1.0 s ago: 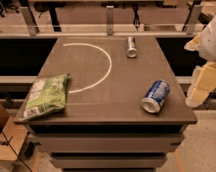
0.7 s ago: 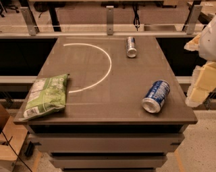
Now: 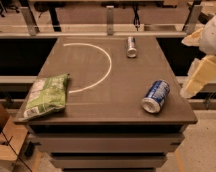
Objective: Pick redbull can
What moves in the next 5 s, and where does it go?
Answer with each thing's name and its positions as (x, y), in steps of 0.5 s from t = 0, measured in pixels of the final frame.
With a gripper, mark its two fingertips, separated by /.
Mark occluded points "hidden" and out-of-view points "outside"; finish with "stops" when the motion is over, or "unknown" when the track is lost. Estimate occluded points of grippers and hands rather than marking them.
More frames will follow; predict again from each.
silver and blue Red Bull can: (131, 47) (131, 47) (131, 47) (131, 47) (131, 47) (131, 47) (131, 47) (131, 47) (131, 47) (131, 41) (131, 34)
robot gripper: (184, 94)/(183, 42) (166, 76)/(171, 33) (157, 69)/(166, 30) (148, 65)/(161, 30) (136, 58)/(154, 31) (127, 54)/(148, 34) (120, 54)/(142, 38) (122, 54)/(142, 40) (123, 54)/(142, 43) (127, 46)/(140, 37) (130, 39)/(139, 30)

